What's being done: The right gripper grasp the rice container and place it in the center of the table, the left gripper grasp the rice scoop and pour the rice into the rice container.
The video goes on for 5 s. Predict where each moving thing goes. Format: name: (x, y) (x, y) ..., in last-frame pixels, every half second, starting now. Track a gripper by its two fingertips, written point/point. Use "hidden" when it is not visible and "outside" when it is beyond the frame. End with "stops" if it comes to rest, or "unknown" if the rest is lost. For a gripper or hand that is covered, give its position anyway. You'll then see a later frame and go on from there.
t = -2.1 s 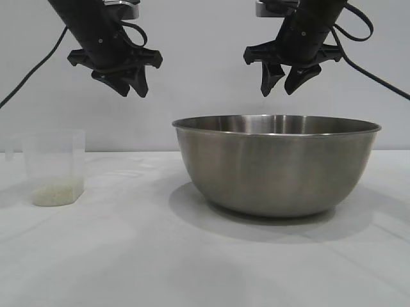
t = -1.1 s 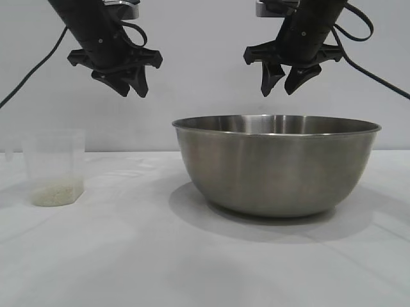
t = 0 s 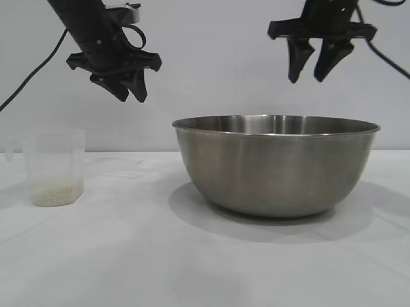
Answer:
stainless steel bowl: (276, 162) (276, 162) (276, 162) (272, 163) (250, 165) (229, 167) (216, 169) stops
left gripper: (123, 101)/(142, 102) (122, 87)/(141, 86) (122, 79)/(141, 78) (122, 77)/(141, 76) (121, 78)/(141, 77) (121, 78)/(140, 78) (121, 79)/(140, 79) (120, 81)/(140, 81) (119, 77)/(138, 76) (119, 76)/(138, 76) (117, 71)/(136, 71)
right gripper: (293, 82)/(319, 81) (328, 88)/(358, 87) (352, 103)/(387, 104) (343, 138)/(379, 138) (321, 142)/(357, 143) (299, 145)/(336, 148) (313, 113)/(347, 116) (382, 28)/(408, 29) outside outside outside

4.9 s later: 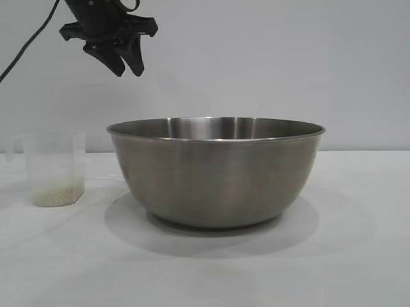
clear plastic measuring cup: (54, 167) (54, 167) (54, 167) (54, 167) (54, 167) (54, 167) (54, 167) (54, 167) (54, 167) (55, 165) (78, 97)
left gripper: (119, 76)/(138, 75) (108, 56)/(128, 55) (30, 41)/(56, 43) outside outside (8, 171)/(13, 155) (18, 171)/(25, 155) (26, 173)/(36, 158) (30, 169)/(41, 157) (39, 152)/(51, 147) (62, 75)/(74, 69)

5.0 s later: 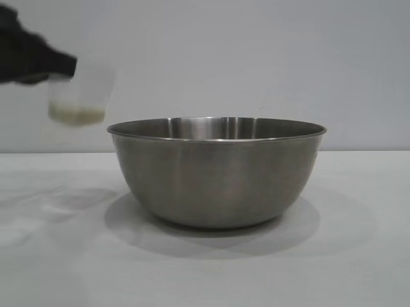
clear plastic measuring cup: (80, 91) (147, 69) (168, 87) (172, 100) (184, 87) (198, 71) (206, 56) (144, 62) (65, 72) (58, 112) (50, 151)
left gripper: (64, 69)/(76, 63) (142, 40)/(154, 36) (193, 61)/(198, 53) (206, 73)/(211, 66) (216, 61)/(221, 53) (226, 45)/(230, 37) (229, 31)/(234, 22) (145, 41)/(169, 31) (52, 57)/(74, 39) (43, 91)/(59, 74) (33, 125)/(44, 110)

